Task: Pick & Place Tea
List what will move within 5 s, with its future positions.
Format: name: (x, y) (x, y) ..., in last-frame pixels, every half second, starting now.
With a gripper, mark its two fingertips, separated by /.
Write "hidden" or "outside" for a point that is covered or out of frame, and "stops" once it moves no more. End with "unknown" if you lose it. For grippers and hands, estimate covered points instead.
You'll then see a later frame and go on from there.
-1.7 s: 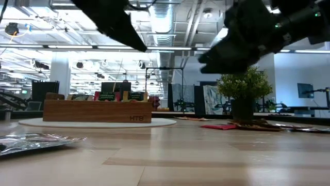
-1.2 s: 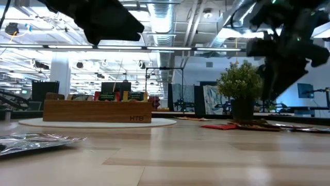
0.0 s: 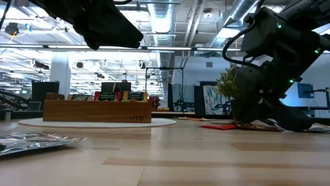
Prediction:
tan tea packet: (273, 126) (265, 125) (263, 125) (260, 125) (246, 123) (239, 123) (236, 123) (235, 123) (233, 123) (234, 124) (238, 124)
tan tea packet: (258, 127) (250, 126) (249, 126) (246, 126) (235, 125) (231, 124) stops
red tea packet: (219, 127) (217, 127) (217, 127) (215, 126) (206, 126) (203, 126) (202, 126) (201, 126) stops
shiny orange tea packet: (316, 130) (306, 129) (304, 129) (296, 127) (266, 126) (258, 125) (265, 126) (274, 127) (284, 127) stops
robot's left gripper: (140, 44)/(143, 38) (142, 41)/(144, 35) (149, 53)/(151, 52) (149, 53)/(152, 51) (149, 53)/(152, 51) (149, 53)/(151, 52) (149, 54)/(151, 52) (149, 54)/(151, 52) (181, 63)/(185, 61) (220, 118)/(220, 118) (215, 120)/(215, 120)
robot's right gripper: (241, 125)/(238, 121) (227, 86)/(227, 86) (231, 107)/(226, 102) (229, 127)/(223, 118) (217, 122)/(217, 120) (211, 104)/(211, 104) (221, 106)/(221, 104) (239, 125)/(239, 125) (233, 101)/(233, 102) (229, 116)/(231, 122) (231, 115)/(233, 125)

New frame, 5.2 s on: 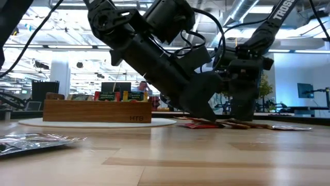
tan tea packet: (243, 123) (250, 126) (250, 126) (248, 114) (246, 102) (242, 90) (233, 83) (228, 80) (161, 66) (119, 74) (77, 82)
robot's left gripper: (214, 119)/(214, 119) (209, 101)/(209, 101) (249, 112)/(249, 112) (235, 127)/(235, 127) (213, 92)/(213, 92) (221, 66)/(225, 66) (212, 69)/(225, 70) (222, 71)/(224, 71) (158, 56)/(158, 56) (81, 54)/(81, 54) (77, 73)/(77, 73)
robot's right gripper: (236, 115)/(236, 126) (239, 116)/(237, 125) (245, 118)/(243, 127) (258, 119)/(255, 127) (272, 111)/(272, 111) (240, 84)/(240, 84) (228, 73)/(228, 73) (227, 71)/(227, 72) (242, 55)/(237, 65) (238, 34)/(232, 44) (228, 23)/(223, 34)

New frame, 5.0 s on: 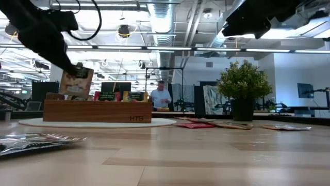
tan tea packet: (77, 82) (77, 98) (77, 104) stops
tan tea packet: (231, 126) (231, 126) (231, 126) (231, 126) (231, 126) (231, 126) (231, 126) (231, 126) (220, 114) (213, 104) (208, 96)
robot's left gripper: (77, 73)/(77, 73) (78, 91)/(78, 91) (79, 91)/(79, 92) (99, 55)/(101, 54) (138, 37)/(139, 37) (157, 42)/(158, 43) (156, 44)/(158, 45) (155, 46)/(157, 47) (156, 50)/(158, 49) (183, 69)/(190, 64) (202, 79)/(210, 73)
robot's right gripper: (228, 23)/(223, 34) (229, 23)/(224, 33) (229, 23)/(223, 34) (226, 29)/(222, 38) (243, 97)/(243, 98) (233, 106)/(237, 113) (238, 111)/(242, 118) (233, 126)/(235, 132) (225, 116)/(225, 116) (210, 73)/(210, 73) (210, 71)/(210, 71)

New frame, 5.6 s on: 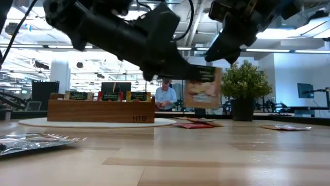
tan tea packet: (203, 87) (127, 80) (80, 84) (82, 93) (83, 97) (83, 99) (84, 104) (84, 107) stops
robot's left gripper: (200, 77)/(200, 77) (112, 52)/(112, 52) (79, 80)/(79, 80) (89, 80)/(89, 80) (88, 87)/(88, 87) (86, 84)/(89, 84) (90, 77)/(91, 78) (117, 60)/(118, 60) (137, 72)/(137, 71) stops
robot's right gripper: (207, 57)/(206, 60) (222, 30)/(217, 39) (229, 18)/(222, 29) (225, 19)/(219, 29) (227, 18)/(220, 28) (226, 18)/(219, 29) (226, 18)/(219, 29) outside outside outside outside

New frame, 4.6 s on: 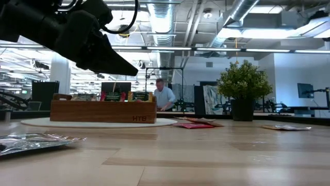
red strawberry tea packet: hidden hidden hidden hidden (274, 112) (246, 120) (242, 104) (237, 102) (232, 99) (228, 93) (219, 88)
red strawberry tea packet: hidden hidden hidden hidden (282, 106) (252, 113) (248, 99) (245, 101) (242, 102) (238, 96) (228, 91)
red strawberry tea packet: hidden hidden hidden hidden (310, 145) (302, 145) (296, 143) stops
robot's left gripper: (137, 73)/(137, 72) (137, 73)/(137, 72) (137, 73)/(137, 73) (145, 62)/(145, 61) (194, 84)/(197, 84) (204, 112)/(212, 109) (216, 90)/(222, 86) (218, 91)/(218, 91) (210, 92)/(210, 92) (207, 90)/(207, 90) (198, 84)/(198, 84)
robot's right gripper: outside outside outside outside (275, 91)/(275, 91) (246, 89)/(246, 89) (247, 68)/(247, 68) (244, 56)/(244, 56) (272, 83)/(263, 90) (253, 80)/(253, 80) (271, 91)/(271, 91)

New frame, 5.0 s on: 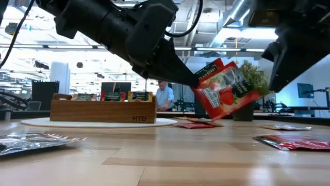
red strawberry tea packet: (219, 88) (213, 91) (213, 90) (172, 77) (112, 86) (113, 96) (111, 106) stops
red strawberry tea packet: (228, 91) (223, 98) (221, 110) (229, 118) (228, 141) stops
red strawberry tea packet: (296, 143) (296, 143) (296, 143) (302, 143) (321, 143) stops
robot's left gripper: (198, 84)/(198, 84) (196, 85)/(196, 85) (195, 85)/(195, 85) (156, 64)/(156, 64) (103, 75)/(103, 75) (108, 81)/(108, 81) (107, 82)/(106, 83) (115, 53)/(118, 54) (124, 47)/(127, 49) (119, 44)/(123, 47) (119, 47)/(123, 50)
robot's right gripper: (271, 91)/(271, 91) (237, 79)/(236, 82) (237, 110)/(236, 110) (243, 112)/(242, 112) (232, 99)/(231, 99) (238, 99)/(235, 99) (238, 99)/(236, 99) (215, 85)/(217, 84) (188, 103)/(193, 103) (181, 118)/(186, 117) (188, 120)/(188, 120)

